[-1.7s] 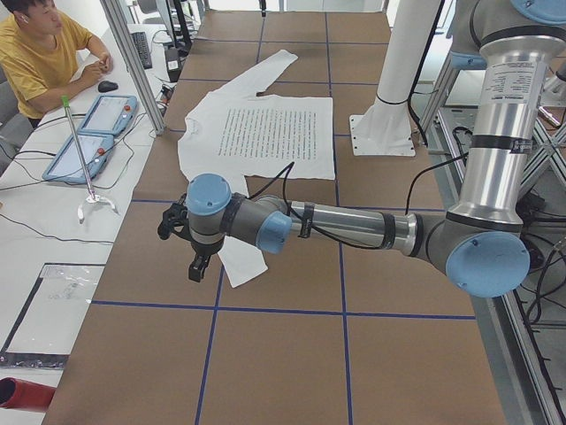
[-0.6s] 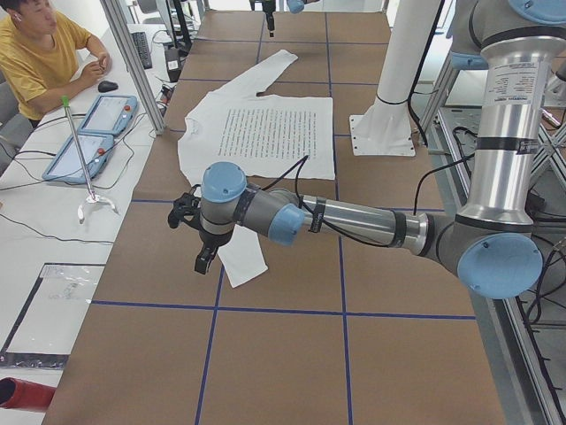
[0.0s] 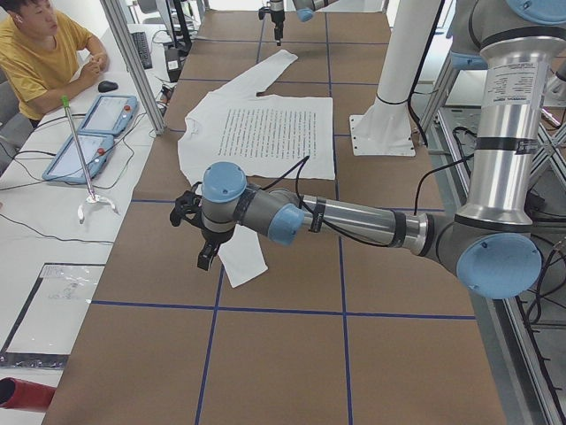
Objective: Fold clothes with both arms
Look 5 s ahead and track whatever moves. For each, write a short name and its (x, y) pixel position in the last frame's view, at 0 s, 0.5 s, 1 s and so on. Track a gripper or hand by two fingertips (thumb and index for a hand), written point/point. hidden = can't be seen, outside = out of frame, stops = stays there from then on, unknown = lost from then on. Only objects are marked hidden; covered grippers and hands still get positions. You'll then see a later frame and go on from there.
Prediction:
robot's left gripper: (207, 265)/(222, 237) (211, 261)/(225, 233) (212, 260)/(226, 232) (212, 259)/(226, 232) (212, 258)/(226, 231) (212, 257)/(226, 229) (212, 256)/(226, 228) (212, 254)/(226, 226) (213, 251)/(228, 224) stops
robot's right gripper: (280, 46)/(282, 39) (281, 50)/(284, 44) (280, 54)/(285, 48) (282, 54)/(285, 51) (283, 52)/(283, 52) (273, 51)/(274, 51) (253, 59)/(253, 59) (228, 78)/(228, 78) (221, 107)/(221, 107) (225, 125)/(226, 125) (228, 133)/(228, 133)

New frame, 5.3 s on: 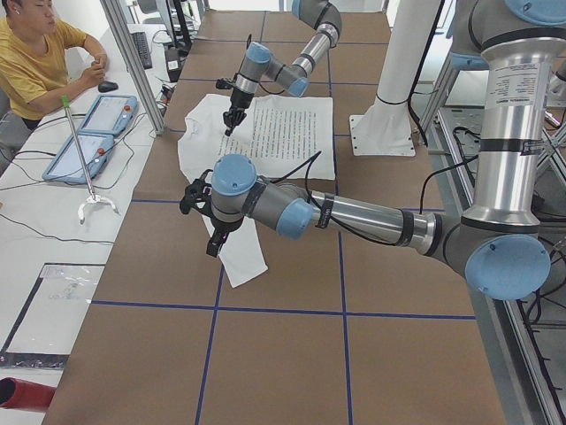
hand (person's right) on the left: (96, 65)/(105, 69) (96, 63)/(104, 68) (95, 62)/(103, 66) (95, 61)/(103, 65) (101, 69)/(111, 73) (106, 76)/(118, 80) stops
robot's left gripper: (216, 250)/(231, 223) (217, 249)/(232, 222) (222, 247)/(235, 222) (221, 265)/(230, 238) (226, 277)/(233, 253) (233, 283)/(239, 261) (237, 284)/(242, 266) (236, 290)/(241, 272) (237, 285)/(239, 279) (232, 261)/(233, 261) (227, 197)/(227, 197)
robot's right gripper: (228, 136)/(228, 135) (224, 138)/(228, 137) (217, 133)/(228, 132) (225, 108)/(237, 107) (241, 80)/(253, 81) (246, 64)/(256, 64) (246, 62)/(257, 62) (247, 62)/(257, 62) (247, 61)/(257, 61) (247, 59)/(257, 59) (246, 50)/(256, 50)

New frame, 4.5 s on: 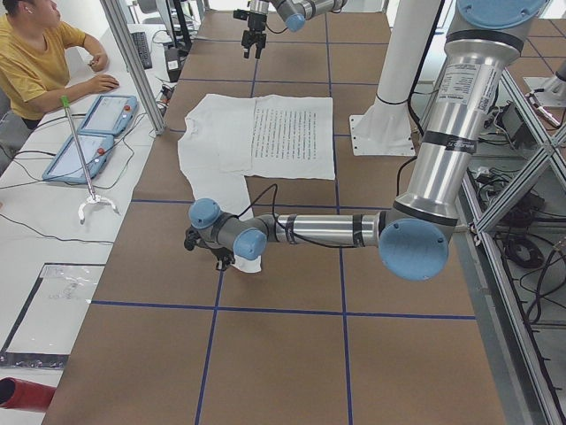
white long-sleeved printed shirt: (248, 151) (249, 147) (251, 142) (253, 139) (255, 136) stops
robot's left gripper: (232, 261)/(233, 261) (227, 197)/(227, 197) (238, 123)/(238, 122) (244, 83)/(244, 82) (259, 83)/(259, 83) (260, 81)/(260, 81) (260, 81)/(260, 80) (257, 85)/(257, 74) (257, 97)/(256, 85) (259, 118)/(260, 105) (265, 136)/(266, 121)
robot's right gripper: (247, 59)/(257, 59) (246, 50)/(256, 50) (250, 44)/(259, 44) (254, 33)/(263, 34) (256, 31)/(264, 32) (257, 32)/(264, 33) (257, 32)/(265, 33) (256, 32)/(264, 33) (266, 53)/(275, 53) (297, 86)/(306, 82) (323, 100)/(333, 95)

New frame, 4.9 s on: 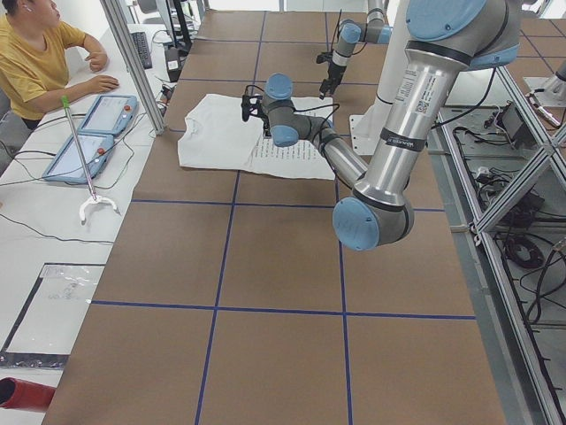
robot's left gripper: (264, 134)/(265, 120) (268, 143)/(268, 122) (268, 145)/(268, 123) (268, 145)/(268, 123) (268, 146)/(268, 124) (268, 146)/(268, 124) (268, 146)/(268, 124) (269, 146)/(268, 125) (270, 146)/(268, 125) (270, 146)/(268, 124) (275, 151)/(271, 130)

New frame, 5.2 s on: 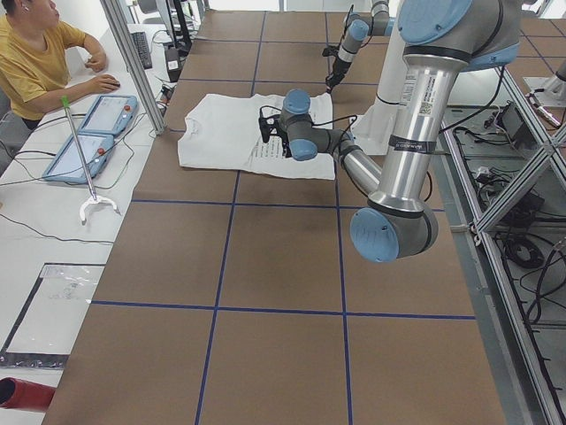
white long-sleeved printed shirt: (256, 135) (256, 135) (256, 135) (256, 135) (257, 135) (262, 132) (267, 130) (264, 130) (254, 131) (242, 130) (240, 131)
robot's left gripper: (284, 155)/(280, 134) (318, 166)/(312, 149) (334, 176)/(328, 163) (335, 179)/(330, 169) (334, 178)/(333, 178) (336, 166)/(336, 166) (348, 143)/(348, 143) (332, 129)/(332, 129) (270, 136)/(270, 136) (222, 148)/(222, 148) (200, 156)/(200, 156)
robot's right gripper: (328, 93)/(328, 93) (329, 92)/(329, 92) (330, 92)/(330, 92) (330, 92)/(330, 92) (330, 92)/(330, 92) (333, 92)/(333, 92) (346, 84)/(346, 84) (330, 74)/(330, 74) (288, 75)/(288, 75) (249, 72)/(249, 72) (230, 81)/(230, 81)

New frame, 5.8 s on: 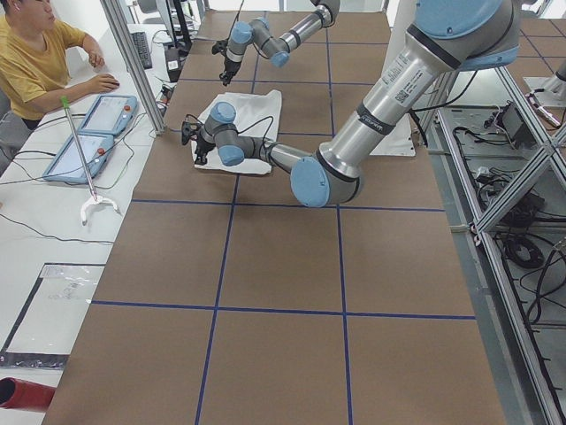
white long-sleeved printed shirt: (237, 133) (237, 133) (237, 133) (240, 131) (247, 128) (253, 125) (265, 122) (284, 118) (295, 116) stops
hand (person's right) on the left: (107, 75)/(119, 81) (107, 75)/(119, 81) (107, 75)/(119, 81) (107, 75)/(119, 81) (107, 75)/(119, 81) (107, 75)/(119, 81) (107, 75)/(119, 81) (107, 75)/(119, 81) (105, 73)/(116, 79) (100, 69)/(110, 73) (96, 64)/(103, 68)
robot's left gripper: (197, 162)/(197, 156) (195, 165)/(196, 154) (196, 166)/(196, 155) (196, 165)/(197, 153) (196, 164)/(197, 153) (196, 163)/(197, 152) (208, 147)/(209, 136) (260, 135)/(258, 121) (284, 150)/(279, 133) (290, 156)/(284, 140) (290, 158)/(285, 145)
robot's right gripper: (227, 85)/(228, 84) (225, 86)/(234, 80) (257, 90)/(268, 86) (266, 90)/(277, 89) (271, 94)/(278, 93) (286, 91)/(286, 91) (319, 90)/(319, 89) (353, 88)/(354, 86) (324, 78)/(335, 75) (304, 79)/(316, 76) (303, 80)/(315, 77)

